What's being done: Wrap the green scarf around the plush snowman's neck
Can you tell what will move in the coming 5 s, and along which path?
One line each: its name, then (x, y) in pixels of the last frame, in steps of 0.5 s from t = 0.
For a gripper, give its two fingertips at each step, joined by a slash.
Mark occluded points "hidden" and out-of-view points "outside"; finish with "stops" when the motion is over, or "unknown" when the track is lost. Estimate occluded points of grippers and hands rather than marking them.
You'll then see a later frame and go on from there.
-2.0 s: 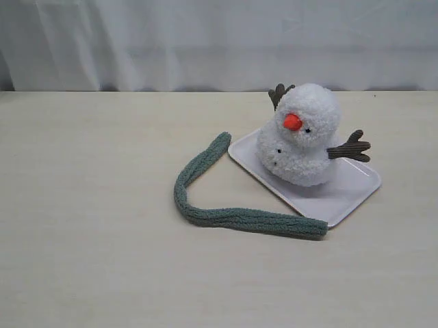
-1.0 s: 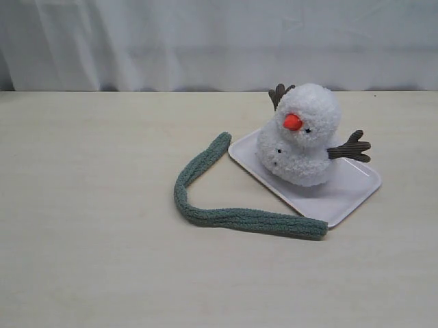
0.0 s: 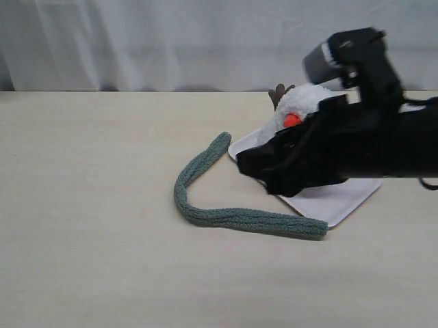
green fuzzy scarf: (233, 200) (233, 200) (233, 200) (233, 200) (233, 192) (239, 165) (271, 131) (301, 114) (303, 115) (307, 122) (309, 115)
robot's right gripper: (243, 159)/(280, 141) (173, 215)/(207, 191) (170, 212)/(199, 189) (182, 220)/(205, 196) (193, 202)/(195, 200) (197, 132)/(199, 129) (252, 91)/(254, 88) (267, 83)/(269, 80) (320, 66)/(323, 63) (328, 90)/(330, 88) (330, 76)/(332, 74)

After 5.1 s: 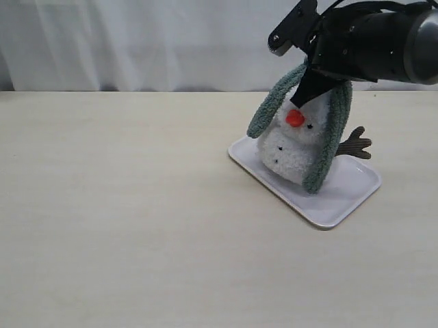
green fuzzy scarf: (309, 113) (304, 86) (300, 96) (283, 106) (262, 114) (282, 115) (296, 116) (309, 106) (307, 118) stops
robot's right gripper: (329, 67)/(332, 65) (303, 32)/(305, 29) (297, 53)/(299, 51) (274, 48)/(276, 45) (260, 67)/(263, 65) (276, 71)/(278, 68) (319, 64)/(321, 62) (337, 59)/(339, 57) (337, 86)/(339, 84) (325, 93)/(347, 77) (325, 91)/(348, 78)

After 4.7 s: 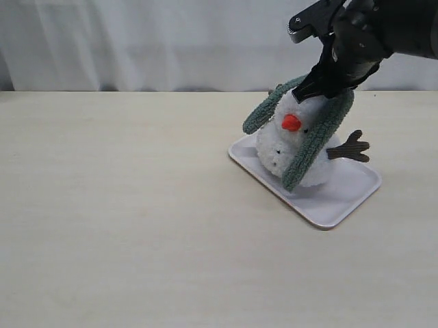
green fuzzy scarf: (307, 122) (307, 122) (307, 122) (308, 126) (309, 130) (309, 130) (309, 130) (309, 130) (292, 135) (290, 158) (296, 170)
white plush snowman: (301, 137) (301, 137) (301, 137) (301, 137) (301, 137) (301, 137) (301, 137) (301, 137) (286, 139) (291, 165) (301, 181)
white rectangular tray: (305, 174) (305, 174) (305, 174) (305, 174) (305, 174) (305, 174) (305, 174) (305, 174) (290, 177) (288, 199) (293, 211)
robot's right gripper: (324, 89)/(347, 76) (320, 85)/(345, 73) (323, 98)/(326, 97) (337, 111)/(339, 109) (339, 109)/(341, 107) (384, 91)/(409, 86) (402, 171)/(423, 181) (370, 177)/(388, 188) (351, 180)/(363, 184) (343, 174)/(346, 175) (335, 165)/(344, 166)

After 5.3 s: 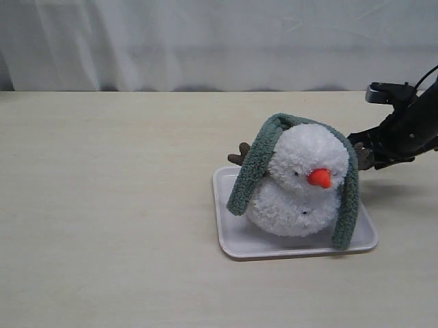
green fuzzy scarf: (296, 170) (294, 171) (293, 171) (287, 171) (257, 169) (233, 168) stops
white plush snowman: (300, 180) (299, 180) (298, 180) (293, 178) (262, 176) (237, 173) stops
white rectangular tray: (293, 211) (293, 211) (293, 211) (286, 210) (259, 206) (237, 202) stops
robot's right gripper: (360, 167)/(373, 167) (358, 194)/(377, 196) (349, 198)/(367, 200) (349, 205)/(356, 206) (317, 198)/(321, 199) (299, 194)/(304, 195) (314, 152)/(333, 155) (344, 105)/(367, 105) (255, 93)/(278, 85) (209, 132)/(231, 114) (191, 93)/(194, 91)

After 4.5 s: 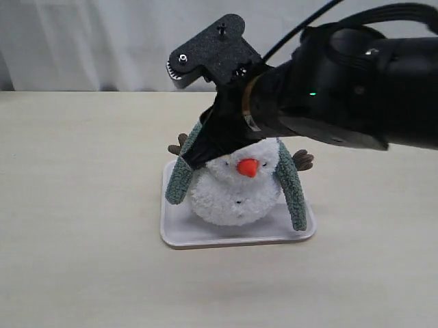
green fuzzy scarf: (236, 167) (236, 167) (235, 171) (234, 174) (234, 174) (235, 174) (236, 176) (237, 179) (226, 187) (208, 199) (207, 199)
white plush snowman: (238, 172) (238, 172) (238, 173) (237, 174) (237, 173) (237, 172) (237, 173) (237, 173) (227, 183) (209, 196) (207, 196)
white rectangular tray: (237, 202) (237, 202) (237, 202) (237, 202) (237, 202) (237, 202) (237, 202) (237, 202) (227, 209) (211, 221) (208, 223)
robot's right gripper: (209, 132)/(231, 114) (191, 93)/(194, 91) (205, 119)/(207, 118) (208, 137)/(210, 135) (198, 137)/(200, 135) (195, 135)/(197, 134) (197, 147)/(199, 145) (190, 155)/(193, 154) (161, 202)/(185, 188) (133, 187)/(161, 165) (151, 140)/(185, 121)

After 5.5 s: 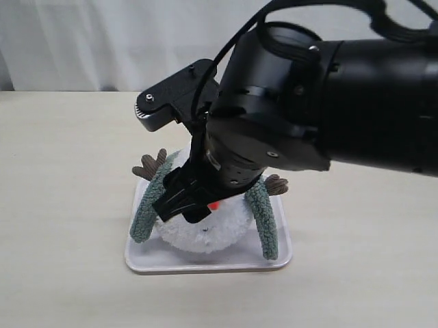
green fuzzy scarf: (207, 199) (207, 199) (205, 194) (203, 187) (207, 177) (209, 176) stops
white plush snowman: (207, 196) (207, 196) (205, 191) (204, 182) (209, 169) stops
white rectangular tray: (208, 223) (208, 223) (208, 222) (206, 215) (210, 203) stops
robot's right gripper: (190, 198)/(240, 162) (186, 193)/(229, 155) (190, 178)/(211, 156) (190, 161)/(211, 140) (208, 151)/(226, 136) (191, 163)/(216, 142) (180, 155)/(220, 129) (105, 230)/(153, 198) (113, 233)/(156, 222) (109, 228)/(145, 204) (148, 225)/(129, 188)

